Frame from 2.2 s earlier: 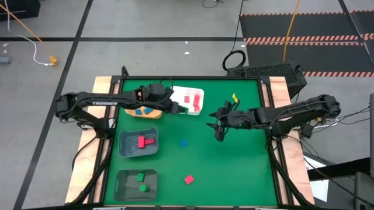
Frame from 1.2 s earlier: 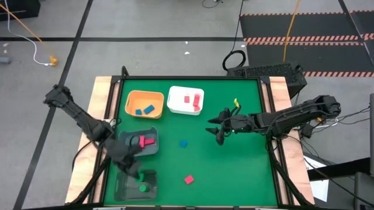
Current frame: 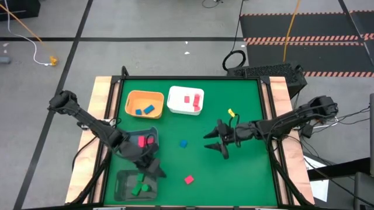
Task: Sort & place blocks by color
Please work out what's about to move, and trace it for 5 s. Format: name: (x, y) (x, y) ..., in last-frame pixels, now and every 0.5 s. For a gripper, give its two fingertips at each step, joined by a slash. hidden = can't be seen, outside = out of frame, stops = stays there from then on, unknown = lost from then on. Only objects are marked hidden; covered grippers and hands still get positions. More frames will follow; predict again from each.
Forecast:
red square block: (189, 180) (189, 180) (189, 180) (189, 180) (189, 180) (189, 180) (190, 178) (190, 176) (181, 170) (154, 146) (154, 147)
robot's left gripper: (160, 177)/(165, 178) (181, 165)/(183, 169) (184, 165)/(183, 175) (185, 169)/(182, 180) (188, 170)/(187, 181) (188, 171)/(190, 182) (190, 175)/(191, 188) (190, 177)/(190, 182) (184, 169)/(184, 175) (147, 136)/(149, 141) (143, 137)/(146, 141)
robot's right gripper: (204, 145)/(203, 137) (204, 158)/(202, 149) stops

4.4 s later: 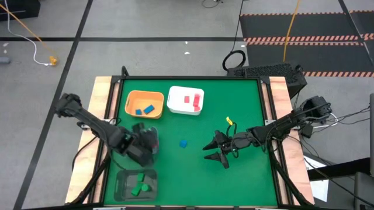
robot's left gripper: (154, 141)/(156, 146) (141, 136)/(144, 140) (144, 140)/(148, 142) (143, 129)/(149, 131) (156, 118)/(159, 125) (168, 134)/(169, 142) (179, 137)/(179, 148) (186, 137)/(184, 148) (186, 138)/(186, 148) (183, 139)/(186, 146) (177, 138)/(182, 146)

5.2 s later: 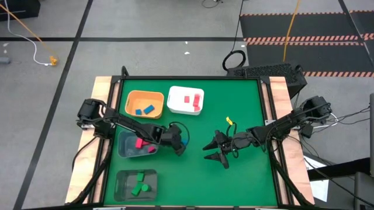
red rectangular block: (140, 142) (140, 142) (140, 142) (140, 142) (140, 142) (140, 142) (140, 142) (140, 142) (142, 141) (149, 140) (154, 139)
robot's left gripper: (177, 138)/(183, 145) (181, 133)/(184, 143) (184, 137)/(185, 148) (181, 142)/(181, 146) (182, 145)/(183, 147) (185, 147)/(183, 154) (189, 141)/(189, 151) (176, 145)/(183, 150) stops

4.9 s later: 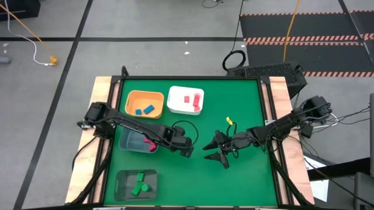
robot's left gripper: (176, 145)/(185, 150) (178, 148)/(187, 153) (178, 146)/(187, 151) (179, 145)/(187, 151) (179, 147)/(184, 152) (183, 149)/(186, 153) (183, 133)/(186, 137) (157, 104)/(160, 109) (145, 101)/(148, 104) (147, 102)/(151, 104) (145, 99)/(150, 101)

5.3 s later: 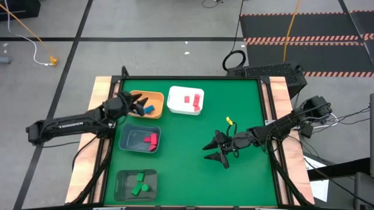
robot's left gripper: (143, 95)/(148, 98) (138, 95)/(144, 99) (141, 101)/(145, 107) (147, 106)/(150, 112) stops
robot's right gripper: (204, 157)/(202, 150) (204, 157)/(202, 150) (204, 157)/(202, 150) (204, 157)/(202, 150) (204, 157)/(202, 150) (204, 157)/(202, 150) (204, 157)/(202, 150) (203, 157)/(202, 150) (210, 142)/(208, 132) (227, 125)/(225, 116) (234, 118)/(233, 111)

